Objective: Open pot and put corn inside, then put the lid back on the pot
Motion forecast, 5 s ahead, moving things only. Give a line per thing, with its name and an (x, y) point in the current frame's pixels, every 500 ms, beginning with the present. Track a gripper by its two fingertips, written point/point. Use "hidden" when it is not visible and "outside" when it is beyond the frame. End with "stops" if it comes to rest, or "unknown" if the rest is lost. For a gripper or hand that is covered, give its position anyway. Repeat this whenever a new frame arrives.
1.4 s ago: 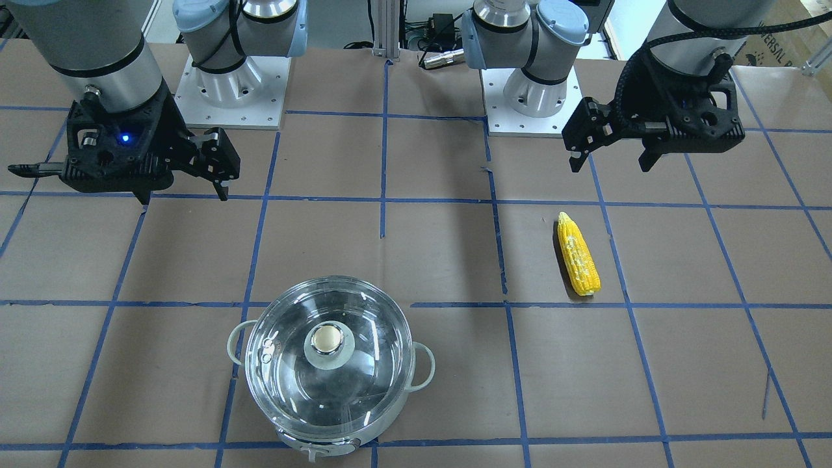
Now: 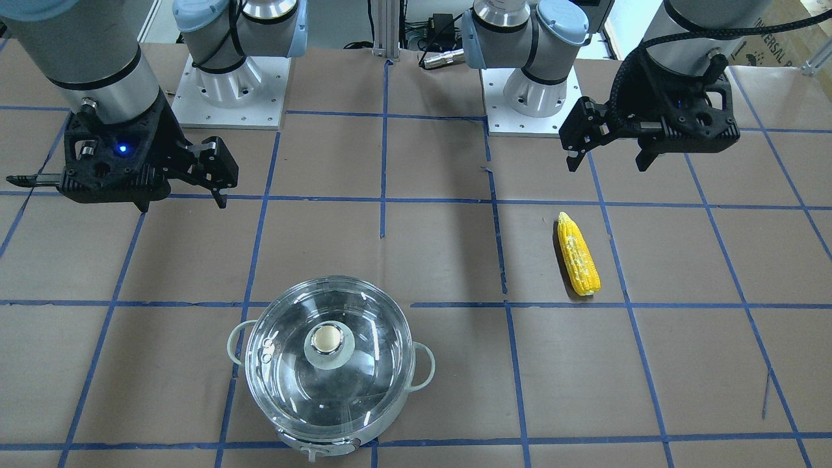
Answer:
glass pot lid: (329, 351) (329, 351) (329, 351) (329, 351) (329, 353) (329, 355) (330, 354) (280, 324) (229, 294) (179, 236) (163, 220)
robot's left gripper: (636, 167)/(573, 167) (636, 167)/(573, 167) (636, 167)/(573, 167) (636, 167)/(572, 167) (636, 166)/(572, 167) (635, 167)/(572, 167) (635, 167)/(572, 168) (635, 167)/(572, 168) (628, 173)/(567, 173) (630, 208)/(579, 212) (624, 249)/(581, 251)
robot's right gripper: (223, 209)/(152, 212) (231, 228)/(160, 229) (332, 311)/(262, 315) (380, 341)/(317, 348) (370, 335)/(308, 343) (364, 338)/(306, 347) (353, 345)/(316, 350) (334, 340)/(299, 346) (260, 282)/(218, 290) (174, 211)/(132, 221) (186, 193)/(147, 202)

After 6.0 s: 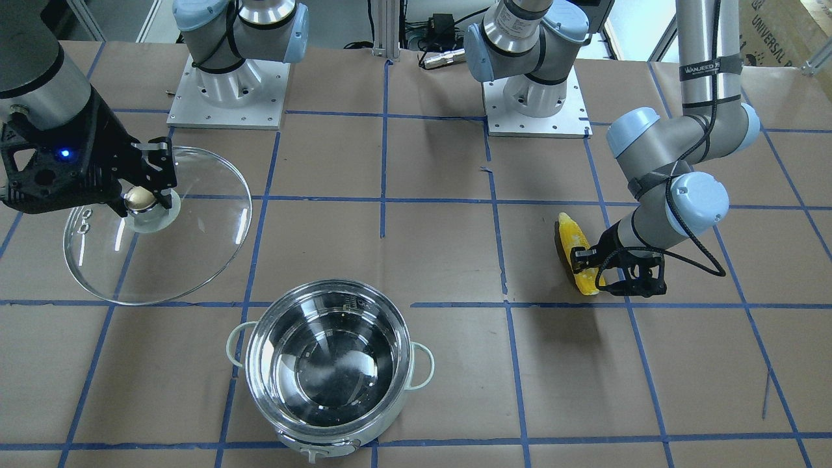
glass pot lid: (157, 225) (141, 228) (124, 230) (108, 233) (109, 235) (110, 235) (131, 238) (182, 252) (266, 280) (313, 307) (330, 334)
yellow corn cob: (578, 255) (529, 279) (479, 302) (429, 326) (355, 357) (346, 367) stops
robot's left gripper: (594, 268)/(575, 269) (582, 279)/(570, 279) (545, 308)/(531, 308) (439, 343)/(425, 343) (366, 367)/(351, 366) (374, 379)/(339, 378) (431, 373)/(365, 372) (538, 319)/(470, 318) (619, 213)/(553, 211) (637, 180)/(572, 179) (630, 182)/(567, 180)
robot's right gripper: (169, 209)/(131, 217) (167, 215)/(129, 223) (126, 217)/(87, 223) (116, 218)/(78, 223) (117, 220)/(78, 226) (117, 222)/(79, 227) (120, 224)/(82, 229) (195, 230)/(157, 235) (293, 251)/(257, 260) (341, 301)/(306, 312) (349, 325)/(316, 336)

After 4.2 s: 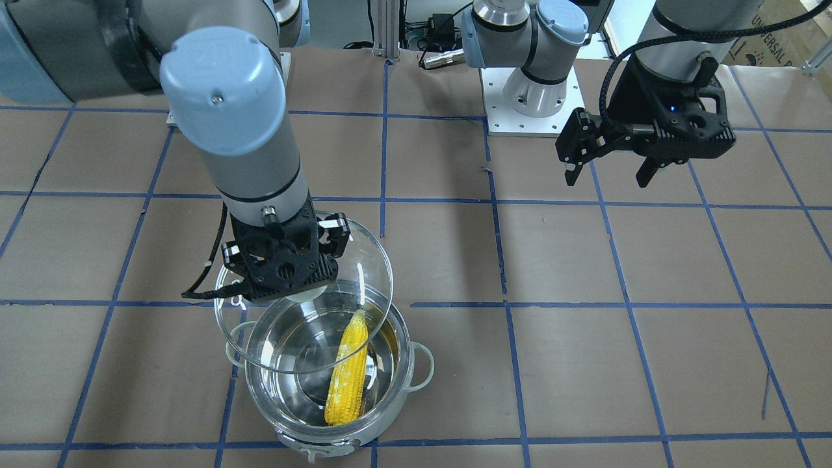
glass pot lid: (304, 292) (321, 320) (330, 340) (328, 347) stops
robot's right gripper: (321, 274)/(286, 284) (348, 315)/(314, 327) (348, 331)/(315, 342) (344, 341)/(311, 352) (344, 345)/(311, 357) (345, 345)/(312, 356) (344, 344)/(311, 355) stops

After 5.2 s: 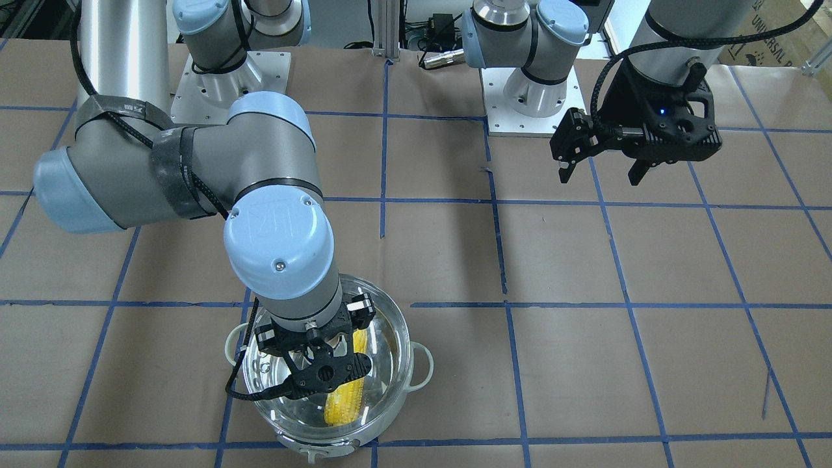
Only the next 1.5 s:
robot's right gripper: (345, 338)/(309, 350) (349, 333)/(287, 353) (273, 308)/(204, 323) (216, 260)/(148, 267)

